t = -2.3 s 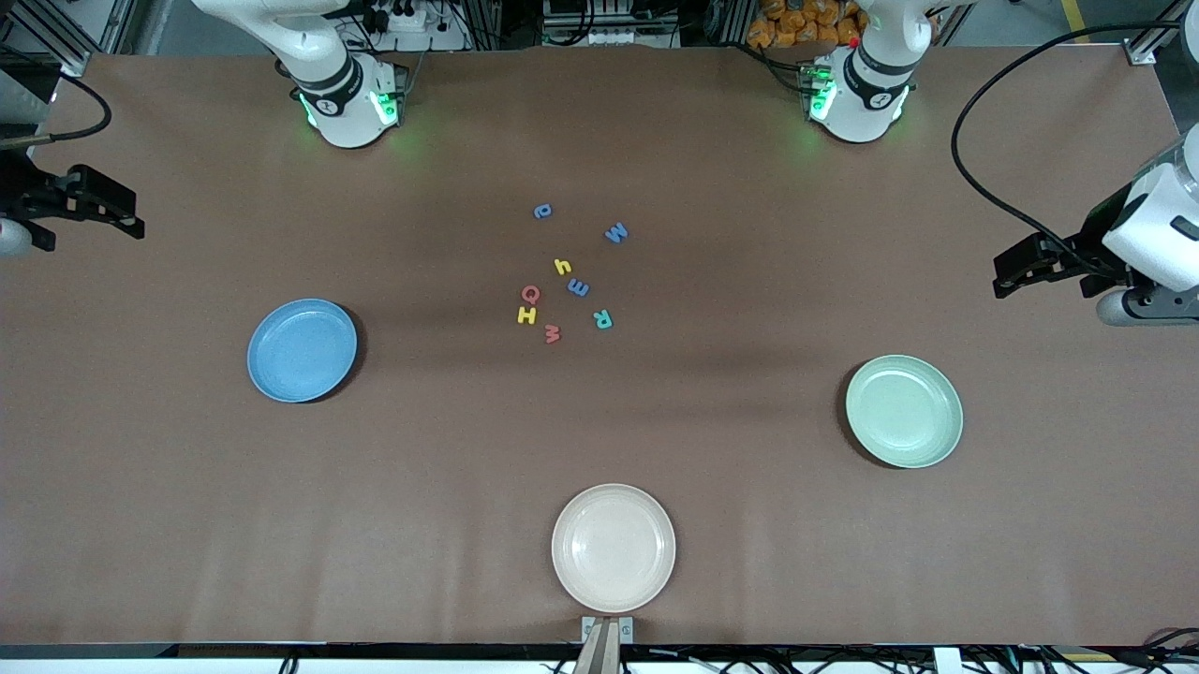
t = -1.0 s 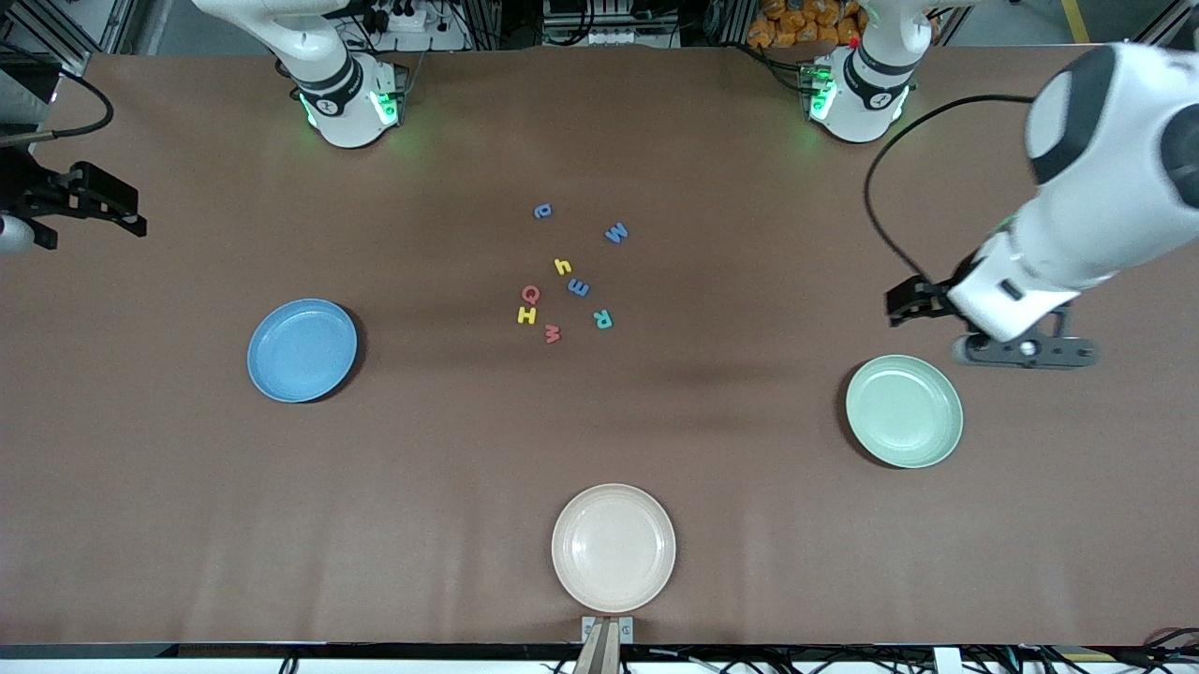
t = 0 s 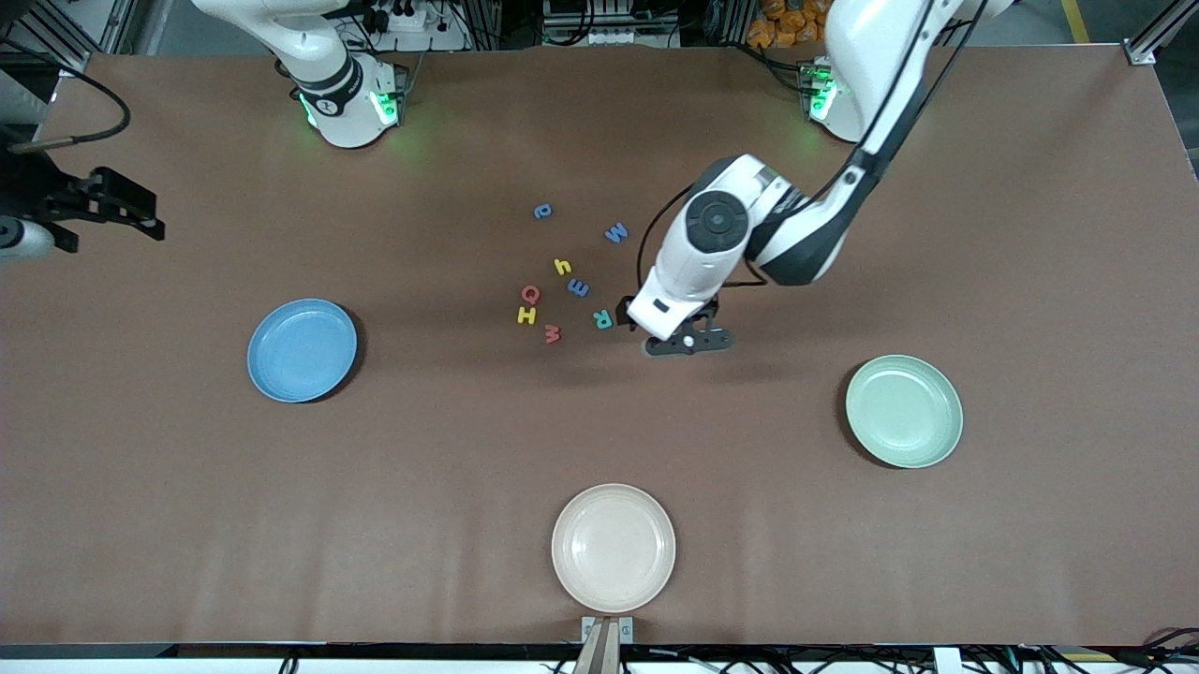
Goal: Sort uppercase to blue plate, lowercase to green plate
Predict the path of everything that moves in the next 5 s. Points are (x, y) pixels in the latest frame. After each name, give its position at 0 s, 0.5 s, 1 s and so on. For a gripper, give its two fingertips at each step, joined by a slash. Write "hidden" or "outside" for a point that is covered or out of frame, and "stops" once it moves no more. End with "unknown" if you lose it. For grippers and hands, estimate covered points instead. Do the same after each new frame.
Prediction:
robot's left gripper: (631, 326)/(683, 321) (595, 323)/(642, 317) (580, 328)/(624, 320) (577, 331)/(621, 323) (567, 335)/(611, 328) (553, 325)/(596, 320) (541, 327)/(582, 322) (539, 332)/(579, 327) stops
robot's right gripper: (85, 246)/(163, 235) (177, 272)/(249, 262) (277, 301)/(340, 297) (358, 329)/(416, 327) (402, 338)/(455, 338) (413, 340)/(463, 340) (411, 341)/(461, 341) (394, 348)/(444, 349) stops

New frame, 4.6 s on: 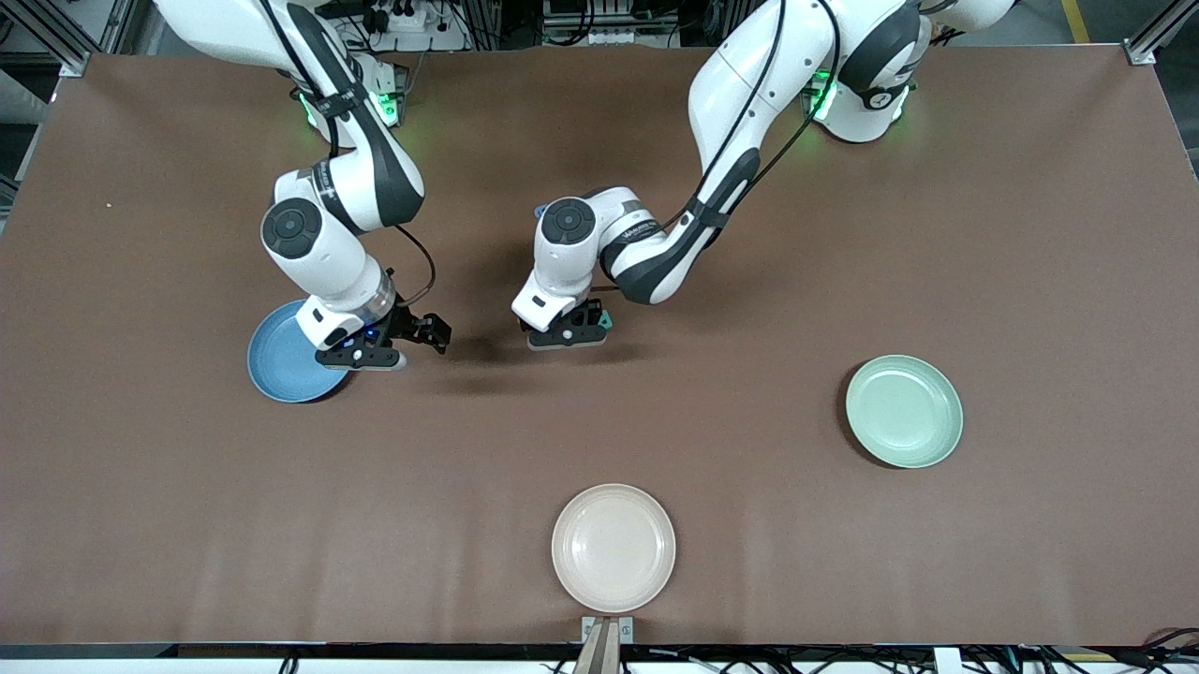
robot's left gripper: (538, 334)/(574, 331) (537, 335)/(572, 332) (546, 337)/(566, 335) (548, 337)/(563, 336) (548, 337)/(563, 336) (552, 338)/(568, 337) (559, 347)/(575, 345) (605, 374)/(622, 370) (700, 404)/(718, 401) (854, 421)/(873, 420) (907, 413)/(925, 412)
robot's right gripper: (391, 348)/(441, 349) (391, 348)/(441, 349) (391, 348)/(441, 349) (391, 348)/(441, 349) (391, 347)/(441, 348) (391, 347)/(441, 348) (403, 343)/(452, 343) (466, 319)/(512, 324) (477, 319)/(522, 329) (493, 320)/(535, 329) (506, 315)/(544, 321)

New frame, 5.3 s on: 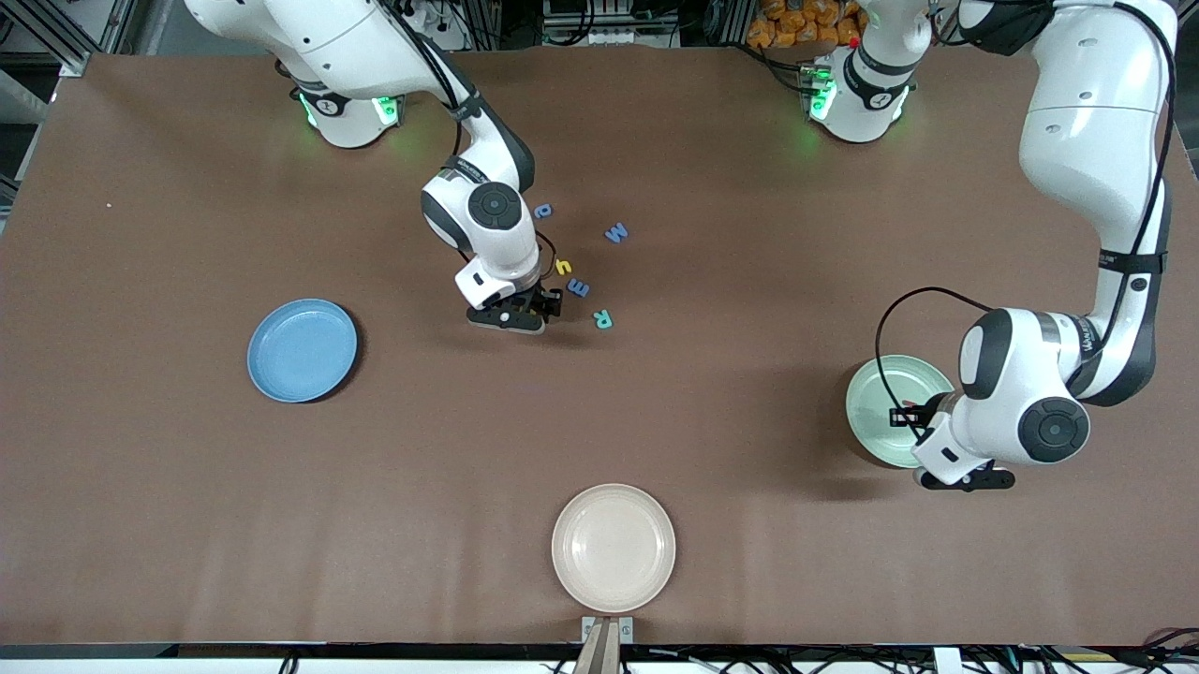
robot's left gripper: (902, 415)/(920, 414) (889, 419)/(934, 417) (873, 419)/(929, 418) (809, 394)/(866, 388) (772, 372)/(829, 362) (707, 334)/(762, 317) (622, 308)/(671, 285) (564, 282)/(608, 259) (548, 279)/(589, 257) stops
robot's right gripper: (509, 314)/(545, 319) (511, 316)/(546, 320) (515, 318)/(543, 320) (519, 319)/(537, 320) (520, 319)/(536, 320) (489, 329)/(506, 330) (402, 361)/(420, 357) (297, 374)/(315, 367) (303, 360)/(325, 351) (319, 358)/(352, 349) (388, 340)/(420, 337)

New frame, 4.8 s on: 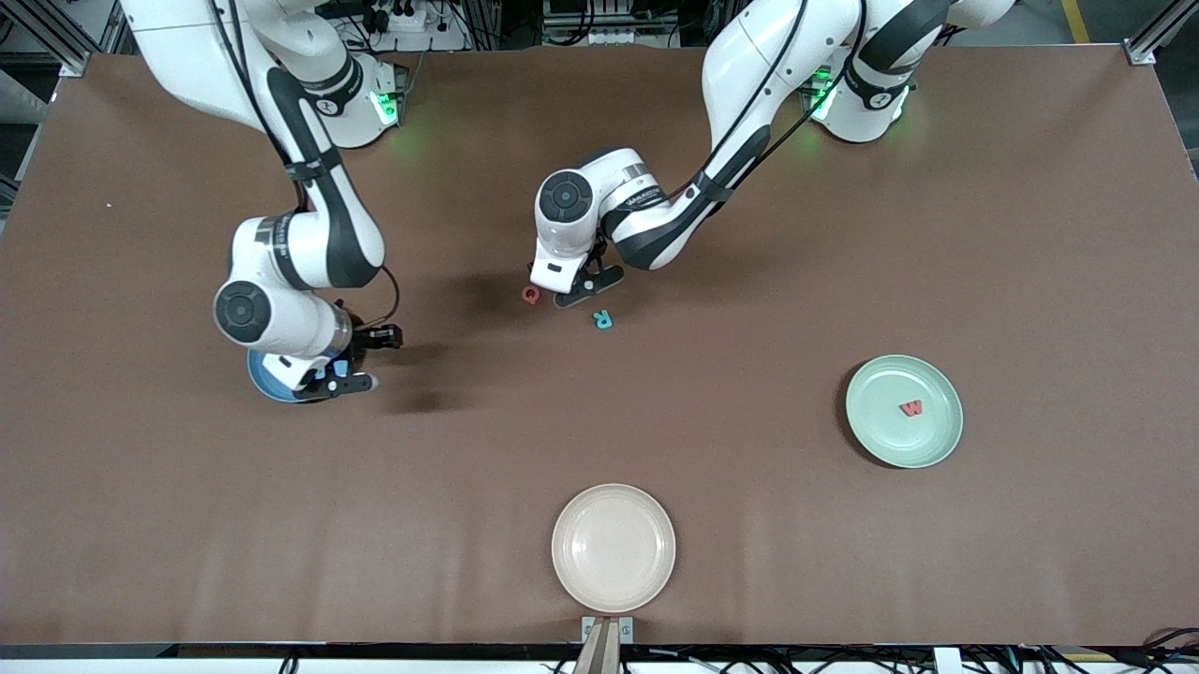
robot's left gripper: (549, 277)/(583, 261) (548, 272)/(578, 259) (550, 269)/(571, 260) (555, 268)/(567, 263) (573, 286)/(585, 280) (635, 322)/(647, 316) (731, 379)/(745, 374) (840, 409)/(854, 407) (896, 420)/(910, 419) (883, 430)/(925, 427) (838, 408)/(893, 411)
robot's right gripper: (361, 348)/(393, 343) (431, 321)/(461, 320) (465, 300)/(493, 303) (478, 291)/(505, 298) (486, 287)/(514, 295) (508, 278)/(537, 285) (516, 284)/(544, 292) (514, 287)/(542, 294) (516, 286)/(541, 292) stops

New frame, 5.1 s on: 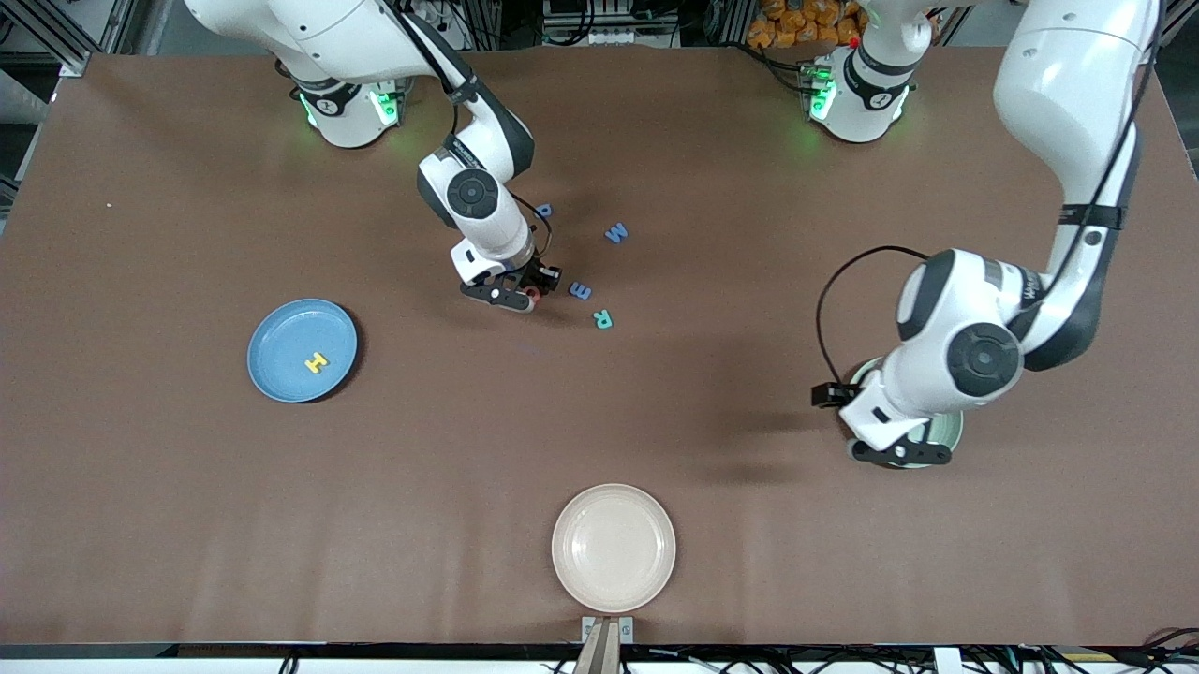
red letter Q: (530, 294) (530, 294) (530, 294) (520, 303) (508, 313) (459, 330) (371, 355) (314, 351) stops
robot's left gripper: (825, 404)/(882, 406) (734, 377)/(788, 366) (691, 359)/(740, 336) (672, 349)/(713, 317) (643, 343)/(677, 306) (598, 335)/(623, 294) (567, 311)/(588, 271) (569, 304)/(590, 266) (569, 304)/(588, 270) (568, 299)/(581, 276) (570, 295)/(577, 284)
robot's right gripper: (524, 284)/(546, 290) (526, 285)/(542, 289) (526, 286)/(543, 290) (524, 291)/(540, 296) (511, 304)/(525, 308) (464, 324)/(480, 326) (363, 346)/(381, 344) (293, 346)/(310, 341) (305, 331)/(315, 328) (307, 329)/(322, 324) (320, 324)/(348, 316)

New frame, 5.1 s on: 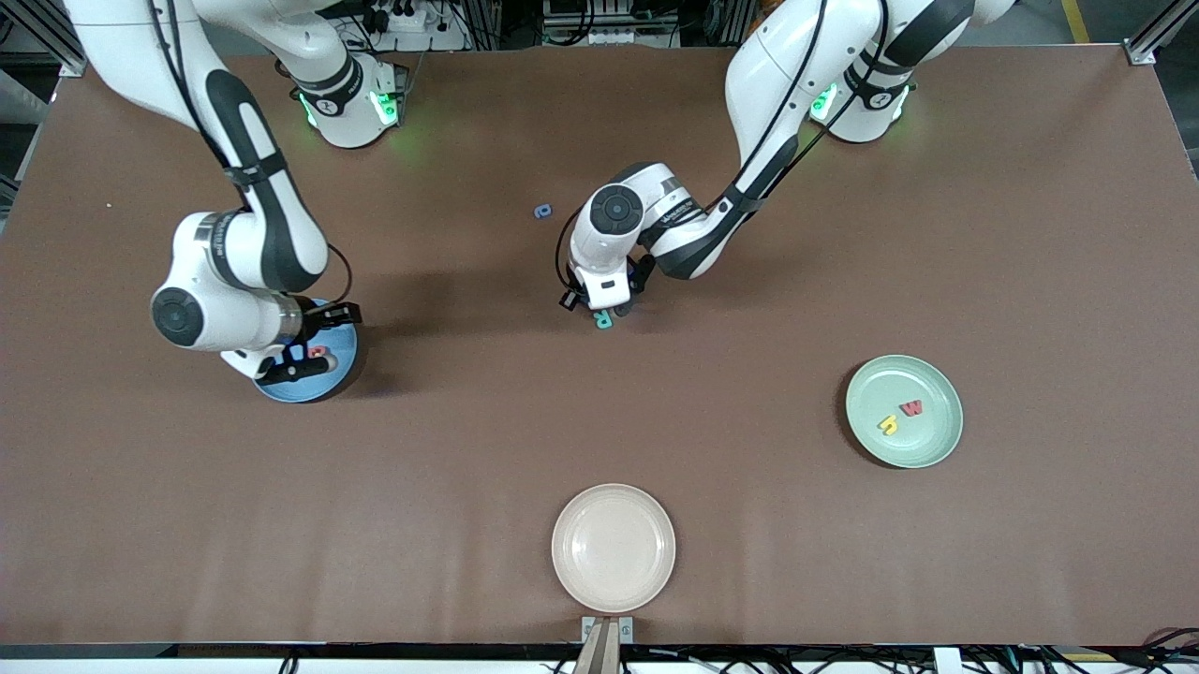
blue lowercase m: hidden hidden hidden hidden (857, 442) (876, 441) (895, 440) (896, 442) (885, 443) stops
robot's left gripper: (571, 297)/(578, 286) (584, 336)/(591, 325) (664, 394)/(673, 384) (758, 420)/(771, 413) (849, 434)/(863, 431) (892, 433)/(906, 432) (891, 432)/(906, 431) (891, 431)/(906, 429) (879, 431)/(919, 427) stops
robot's right gripper: (328, 323)/(357, 316) (405, 313)/(435, 311) (494, 263)/(523, 266) (533, 219)/(562, 220) (529, 211)/(559, 210) (524, 214)/(554, 213) (521, 219)/(552, 217) (520, 223)/(551, 223) (539, 238)/(568, 245) (574, 247)/(602, 260) (603, 245)/(631, 258)

